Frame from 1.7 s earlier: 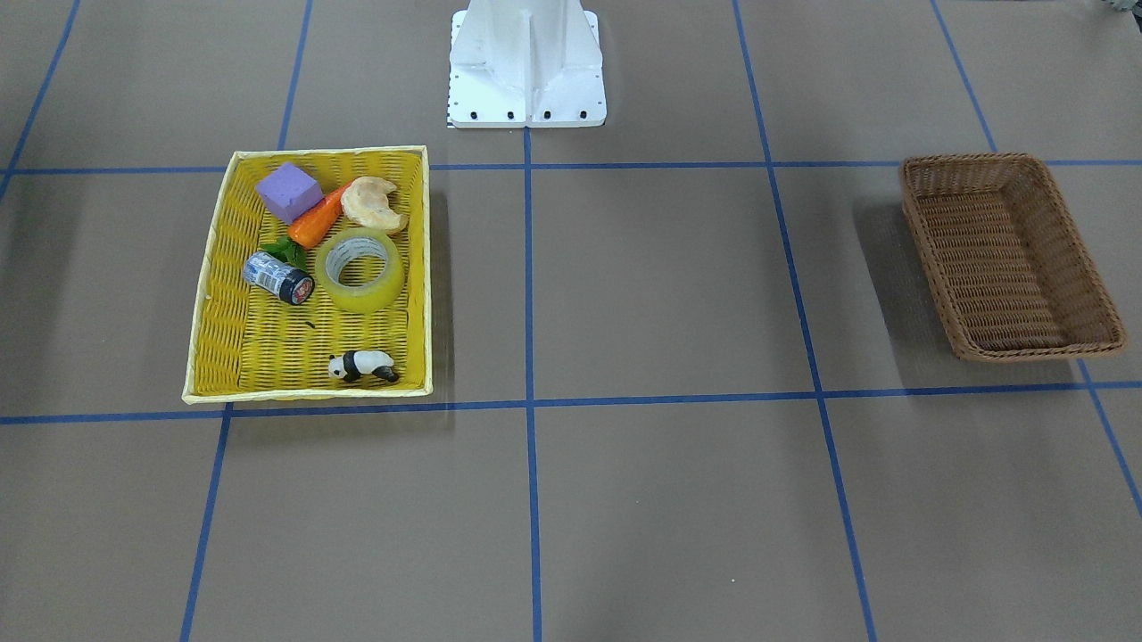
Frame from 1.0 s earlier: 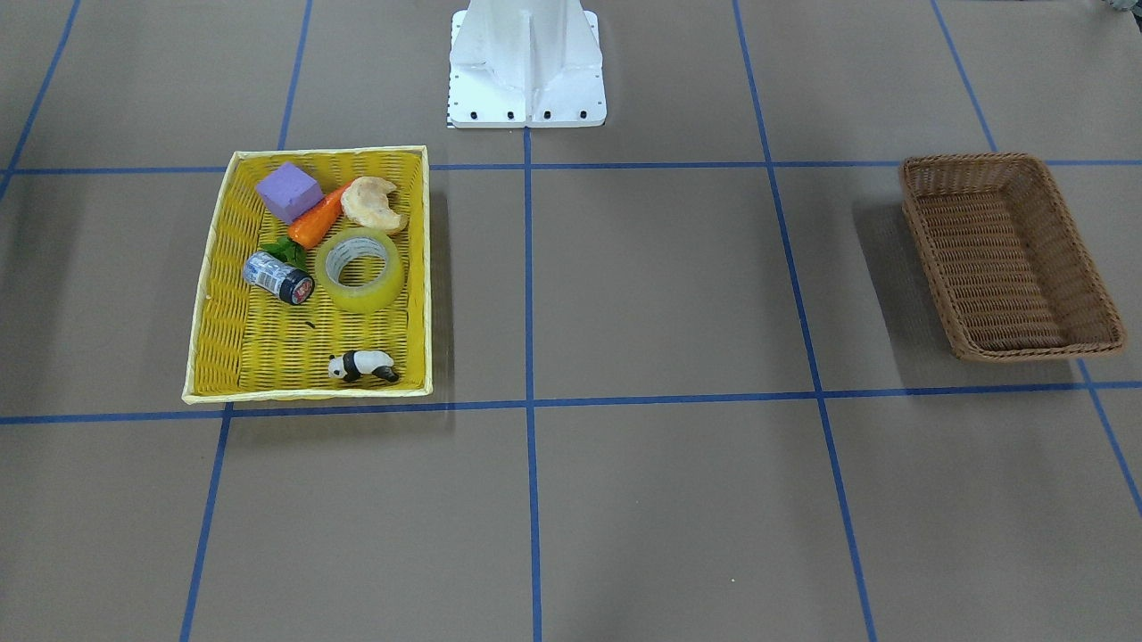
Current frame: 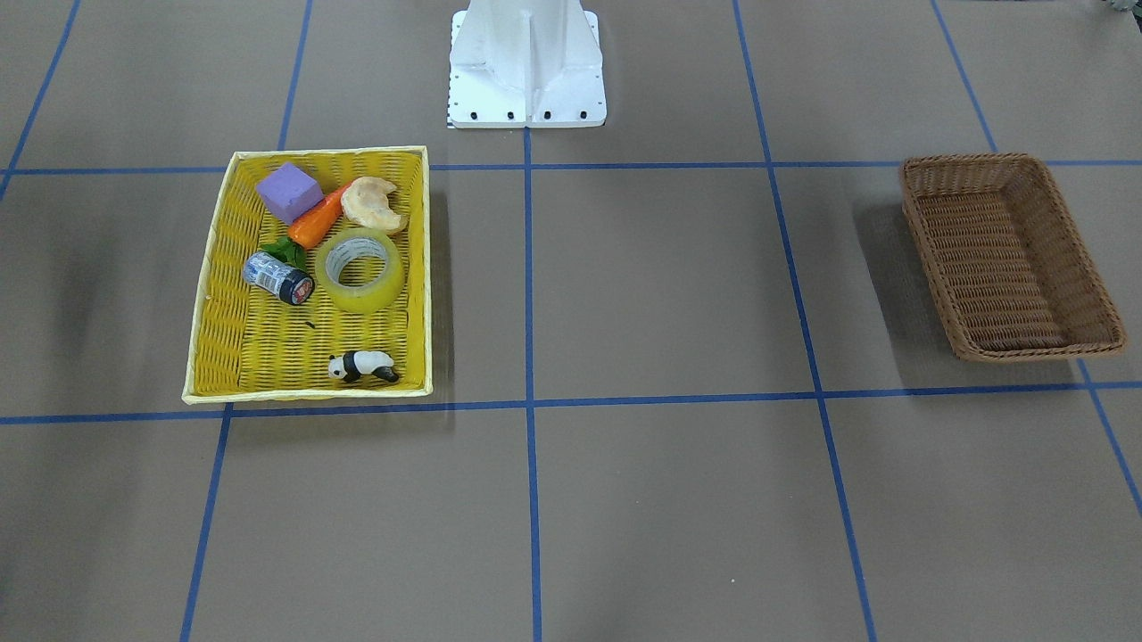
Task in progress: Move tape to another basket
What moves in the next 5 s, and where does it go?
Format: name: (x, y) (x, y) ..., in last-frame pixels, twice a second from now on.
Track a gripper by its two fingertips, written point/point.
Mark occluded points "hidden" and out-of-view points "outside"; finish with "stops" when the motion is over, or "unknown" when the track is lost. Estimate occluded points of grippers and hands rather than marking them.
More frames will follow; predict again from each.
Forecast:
yellow tape roll: (362, 269) (362, 269) (362, 269) (361, 271) (351, 278) (342, 285) (360, 289) (424, 278) (519, 254) (581, 238) (615, 229)
robot's left gripper: outside outside outside outside outside outside outside outside outside/(1127, 280) (994, 315)/(938, 266) (819, 268)/(778, 209)
robot's right gripper: outside (208, 306)/(138, 349) (326, 281)/(266, 315) (350, 268)/(302, 296) (339, 278)/(321, 289) (326, 295)/(312, 303) (314, 306)/(298, 316) (393, 297)/(377, 305) (495, 270)/(479, 278) (567, 248)/(552, 255) (597, 242)/(581, 249)

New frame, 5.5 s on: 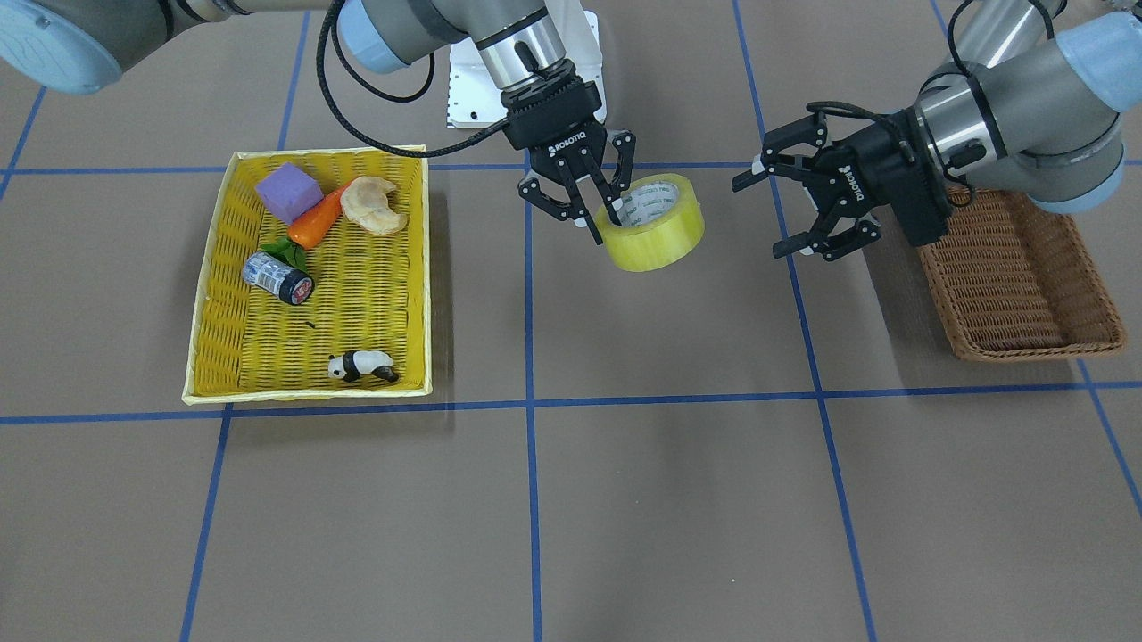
yellow tape roll: (649, 221) (653, 226) (655, 225) (660, 219) (660, 216) (668, 214) (683, 215) (699, 216) (814, 223) (932, 223) (985, 223)
robot's left gripper: (773, 250)/(735, 190) (745, 238)/(708, 177) (710, 236)/(673, 176) (706, 235)/(670, 174) (694, 227)/(670, 187) (693, 224)/(672, 190) (700, 228)/(679, 195) (726, 222)/(707, 190) (834, 230)/(818, 203) (975, 220)/(962, 200) (1042, 214)/(1033, 201)
robot's right gripper: (618, 234)/(602, 242) (620, 238)/(604, 245) (623, 236)/(607, 243) (628, 231)/(612, 239) (635, 224)/(611, 237) (649, 194)/(579, 231) (623, 186)/(552, 225) (497, 279)/(422, 305) (303, 356)/(212, 373) (68, 371)/outside outside

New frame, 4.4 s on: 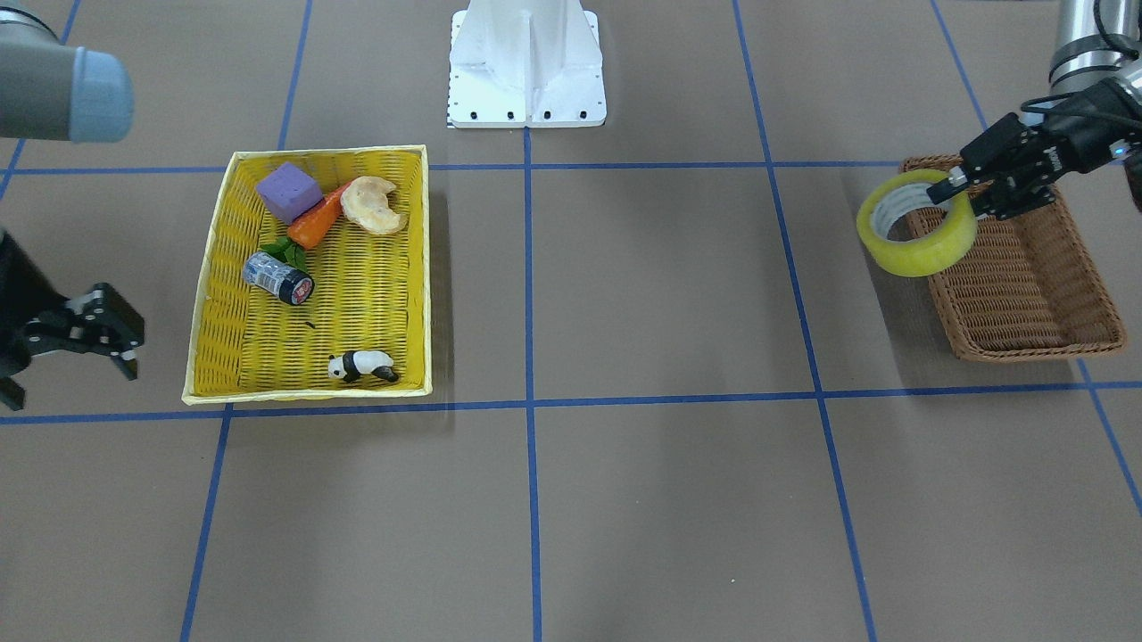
yellow tape roll: (917, 223) (971, 223) (1025, 223) (1041, 225) (1019, 230) (983, 235) (960, 239) stops
robot's left gripper: (940, 223)/(925, 201) (1030, 216)/(1019, 201) (1059, 216)/(1051, 205) (1062, 221)/(1055, 212) (1067, 224)/(1057, 212) (1086, 224)/(1069, 204) (1135, 239)/(1117, 215) outside outside outside outside
robot's right gripper: (133, 372)/(30, 400) outside outside outside stops

